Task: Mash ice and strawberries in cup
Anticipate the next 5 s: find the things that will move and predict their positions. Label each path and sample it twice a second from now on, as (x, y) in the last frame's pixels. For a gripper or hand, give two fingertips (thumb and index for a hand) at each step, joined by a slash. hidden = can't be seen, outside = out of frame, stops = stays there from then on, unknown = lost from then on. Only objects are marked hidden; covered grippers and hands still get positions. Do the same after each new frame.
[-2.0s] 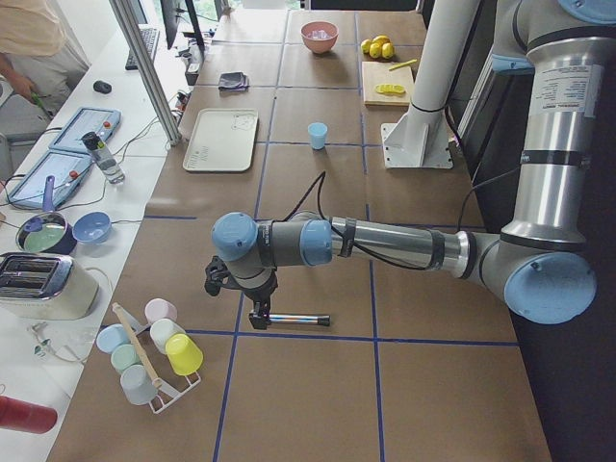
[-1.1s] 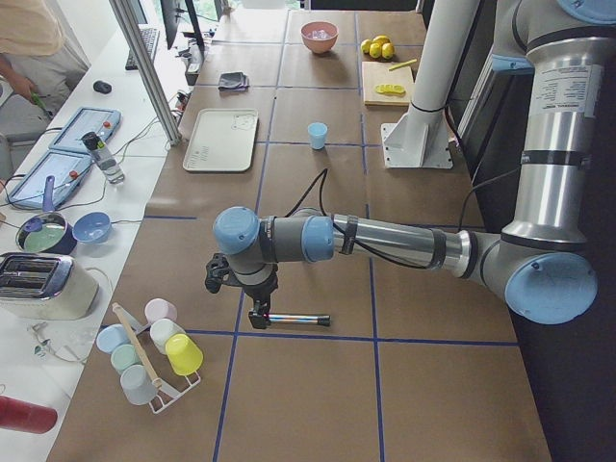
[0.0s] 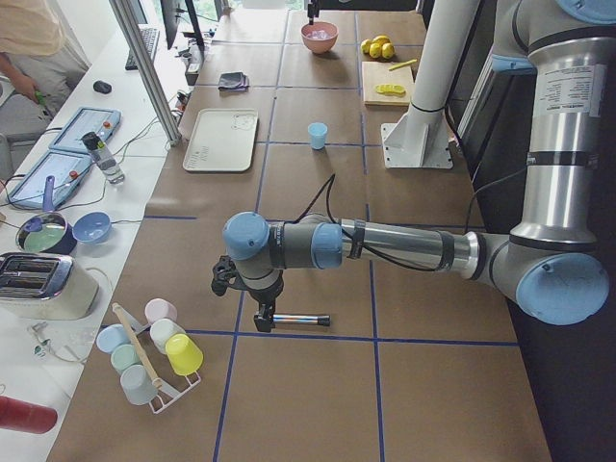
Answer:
hand on the left: (38, 90)/(38, 102) (40, 90)/(40, 102) (41, 90)/(41, 102) (41, 90)/(41, 102) (40, 90)/(40, 102) (39, 90)/(38, 101) (36, 88)/(36, 98) (33, 83)/(33, 94) (28, 85)/(28, 96) (22, 91)/(22, 101) (17, 97)/(16, 106)
robot's right gripper: (312, 27)/(318, 20) (316, 34)/(323, 27) (322, 38)/(328, 31) (323, 39)/(330, 32) (324, 40)/(330, 34) (324, 40)/(328, 35) (323, 39)/(327, 35) (322, 38)/(324, 35) (311, 39)/(313, 38) (312, 69)/(315, 69) (324, 113)/(326, 112)

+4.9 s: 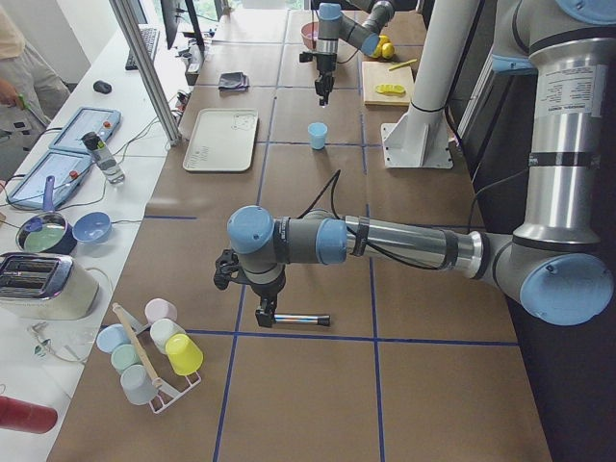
hand on the left: (17, 95)/(16, 105) (16, 106)/(14, 115) (25, 98)/(22, 108) (40, 72)/(39, 81) (57, 41)/(58, 50) (70, 33)/(71, 42) (79, 50)/(80, 58) (88, 66)/(88, 75) (84, 70)/(83, 79) (73, 69)/(71, 77) (60, 69)/(57, 77)
hand on the right: outside outside outside outside outside (64, 17)/(70, 24) (66, 15)/(73, 23) (69, 14)/(76, 21) (75, 19)/(84, 27) (84, 28)/(94, 36) (88, 34)/(100, 41)
robot's left gripper: (272, 321)/(280, 287) (272, 320)/(280, 287) (272, 319)/(280, 286) (271, 318)/(280, 284) (271, 317)/(280, 284) (275, 318)/(283, 285) (276, 317)/(284, 284) (276, 313)/(284, 280) (277, 312)/(285, 279) (281, 310)/(288, 276) (283, 308)/(290, 274)
robot's right gripper: (322, 108)/(325, 107) (325, 126)/(328, 124) (320, 128)/(322, 127) (318, 129)/(323, 125) (305, 113)/(313, 109) (300, 73)/(306, 69) (307, 45)/(309, 38) (313, 33)/(309, 24) (317, 36)/(312, 28) (318, 39)/(313, 31) (319, 40)/(314, 33)

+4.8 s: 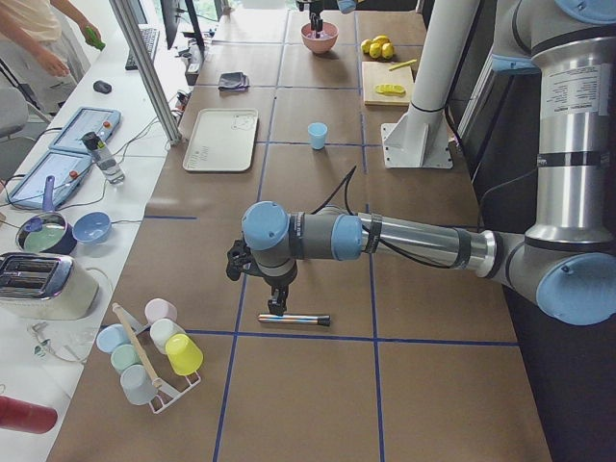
hand on the left: (67, 68)/(64, 76) (50, 71)/(48, 79) (34, 73)/(32, 83) outside outside outside outside outside outside outside outside
hand on the right: (89, 33)/(100, 41) (87, 36)/(100, 40) (85, 39)/(100, 40) (74, 40)/(85, 43) (62, 41)/(71, 46) (50, 42)/(57, 49) outside outside outside outside outside
robot's right gripper: (319, 40)/(314, 32) (318, 40)/(315, 35) (318, 39)/(316, 35) (310, 35)/(309, 33) (301, 46)/(301, 45) (310, 91)/(311, 90) (319, 124)/(321, 122) (320, 129)/(322, 128) (318, 130)/(322, 126) (312, 108)/(317, 102) (305, 65)/(306, 57)

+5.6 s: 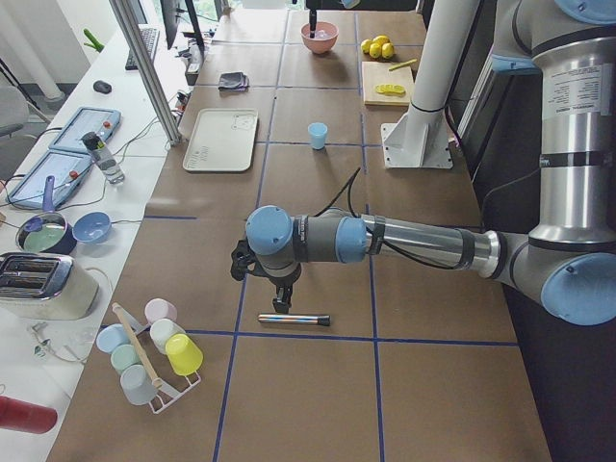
red bottle: (21, 414) (21, 414) (21, 414) (12, 417) (4, 421) hidden hidden hidden hidden hidden hidden
robot's right gripper: (318, 35)/(319, 27) (323, 34)/(327, 25) (324, 36)/(330, 28) (322, 38)/(328, 30) (322, 38)/(327, 31) (324, 37)/(327, 33) (323, 35)/(325, 32) (310, 33)/(313, 31) (303, 55)/(306, 54) (316, 103)/(319, 102) (319, 129)/(323, 127)

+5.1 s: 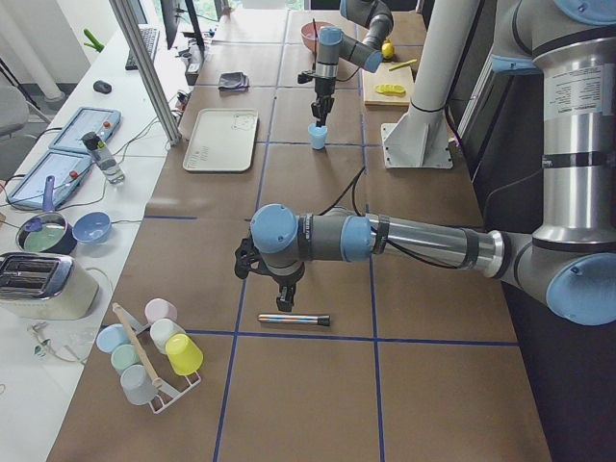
robot's left gripper: (290, 303)/(297, 269) (290, 302)/(297, 268) (290, 301)/(295, 267) (290, 281)/(292, 250) (296, 262)/(298, 236) (299, 258)/(300, 234) (302, 260)/(303, 237) (305, 264)/(305, 241) (306, 258)/(306, 248) (299, 222)/(299, 214) (303, 150)/(302, 142)
robot's right gripper: (320, 129)/(323, 128) (318, 130)/(322, 128) (313, 127)/(323, 122) (303, 95)/(314, 91) (300, 63)/(307, 57) (299, 37)/(304, 31) stops

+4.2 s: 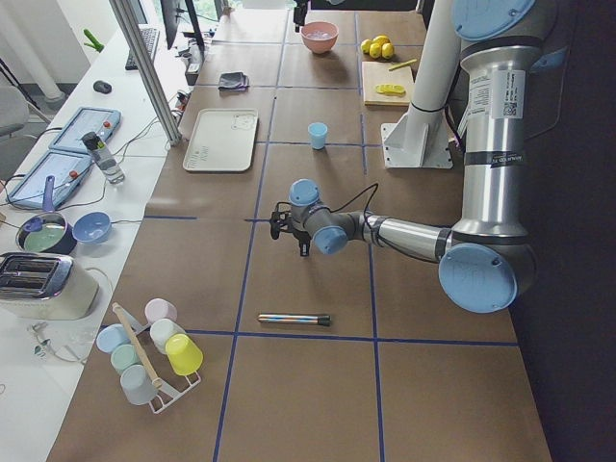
red strawberry: (305, 254) hidden hidden hidden hidden hidden hidden hidden (317, 131) stops
robot's left gripper: (304, 251)/(305, 243) (296, 186)/(295, 178) (311, 135)/(311, 127) (317, 129)/(316, 121) (318, 130)/(317, 117) (306, 136)/(305, 115) (278, 181)/(282, 159) (273, 273)/(281, 251) (273, 321)/(279, 296) (275, 330)/(279, 304) (277, 330)/(280, 304)

